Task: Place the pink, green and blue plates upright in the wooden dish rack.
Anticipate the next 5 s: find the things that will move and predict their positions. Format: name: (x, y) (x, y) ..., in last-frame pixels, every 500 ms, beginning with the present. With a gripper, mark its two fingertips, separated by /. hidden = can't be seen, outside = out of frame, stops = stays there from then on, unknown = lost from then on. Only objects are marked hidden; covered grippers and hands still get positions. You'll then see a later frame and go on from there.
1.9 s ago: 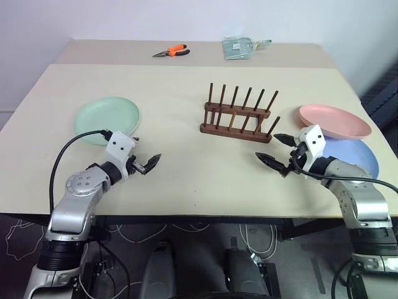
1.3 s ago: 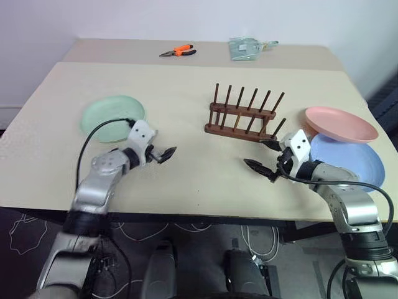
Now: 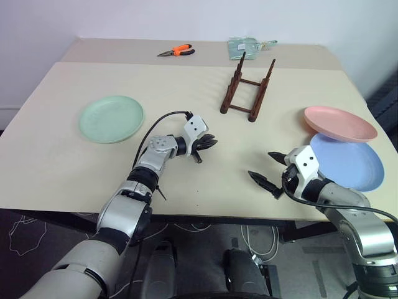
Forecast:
wooden dish rack: (247, 92) (243, 92) (242, 91) (233, 93) (224, 118) (216, 135) (215, 135) (208, 135) (200, 132) (197, 131) (195, 129)
pink plate: (340, 124) (336, 122) (335, 121) (335, 121) (334, 121) (335, 121) (332, 120) (333, 120) (335, 121) stops
blue plate: (346, 162) (343, 159) (341, 159) (342, 159) (341, 158) (341, 159) (340, 157) (340, 157) stops
left gripper: (218, 141)/(215, 136) (201, 152)/(187, 136) (190, 158)/(175, 141) (192, 156)/(175, 139) (189, 159)/(173, 143) (190, 163)/(174, 146) (193, 168)/(178, 151) (204, 182)/(189, 161) (201, 185)/(187, 164) (201, 184)/(186, 164) (199, 178)/(184, 160)
right gripper: (248, 171)/(267, 153) (230, 130)/(248, 120) (244, 107)/(252, 105) (243, 111)/(250, 109) (243, 137)/(248, 135) (233, 162)/(244, 154) (262, 167)/(264, 164) (236, 161)/(238, 159) (202, 162)/(204, 159) (217, 165)/(219, 162) (208, 161)/(209, 158)

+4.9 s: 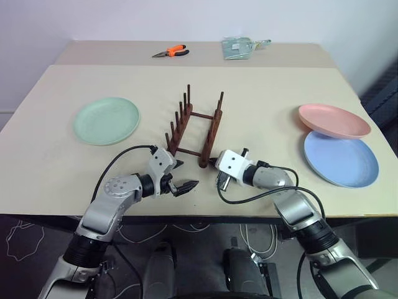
wooden dish rack: (195, 130) (195, 126) (207, 124) (225, 126) (233, 131) (230, 126) (228, 120) (227, 116) (229, 116) stops
pink plate: (335, 121) (340, 124) (341, 124) (340, 124) (340, 124) (337, 123) (334, 122) (332, 122) (336, 122) (337, 112) (318, 63)
left gripper: (199, 181)/(184, 162) (200, 166)/(183, 150) (206, 161)/(190, 145) (213, 161)/(199, 146) (211, 169)/(203, 145) (208, 159)/(201, 142) (205, 148)/(199, 139) (202, 141)/(197, 137) (216, 144)/(212, 139) (225, 148)/(220, 143) (223, 149)/(219, 144)
right gripper: (208, 161)/(210, 159) (205, 159)/(206, 157) (222, 169)/(223, 167) (238, 183)/(239, 180) (241, 184)/(242, 181) (244, 166)/(247, 164) (248, 149)/(251, 146) (253, 139)/(257, 136) (306, 125)/(304, 130) (329, 121)/(326, 128) (306, 85)/(309, 86)

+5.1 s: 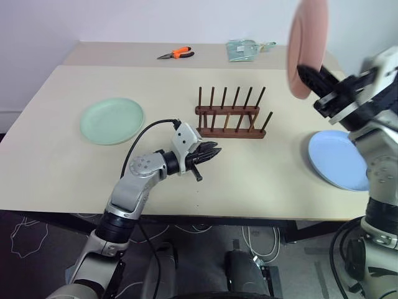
pink plate: (308, 44) (284, 65) (266, 92) stops
green plate: (112, 121) (111, 121) (111, 121) (109, 122) (112, 121) (136, 85) (183, 60) (216, 56) (238, 50) (243, 63) (240, 86)
left gripper: (222, 148)/(218, 143) (220, 151)/(216, 146) (223, 159)/(213, 146) (127, 127)/(113, 118) (97, 125)/(88, 124) (113, 95)/(112, 100) (149, 65)/(150, 70) (133, 47)/(122, 54) (149, 94)/(128, 88) (188, 134)/(172, 123) (205, 152)/(193, 138)
right gripper: (297, 66)/(302, 65) (284, 73)/(290, 72) (272, 73)/(286, 71) (247, 116)/(261, 91) (222, 145)/(235, 113) (210, 146)/(223, 115) (209, 113)/(218, 105) (215, 95)/(220, 96) (229, 85)/(240, 83) (235, 84)/(243, 82) (235, 77)/(250, 72)

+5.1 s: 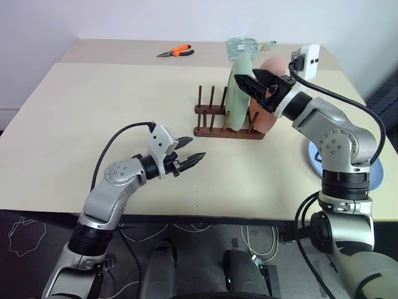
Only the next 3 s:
blue plate: (346, 161) (349, 163) (350, 127) (353, 70) (285, 9) (201, 70) (204, 88)
left gripper: (206, 153)/(193, 138) (208, 156)/(197, 141) (212, 157)/(201, 142) (210, 157)/(199, 141) (183, 140)/(170, 126) (167, 140)/(154, 127) (173, 141)/(160, 128)
right gripper: (234, 75)/(252, 69) (306, 79)/(336, 67) (322, 99)/(348, 90) (329, 69)/(347, 68) (305, 0)/(314, 0) (194, 49)/(200, 49) (193, 57)/(200, 55)

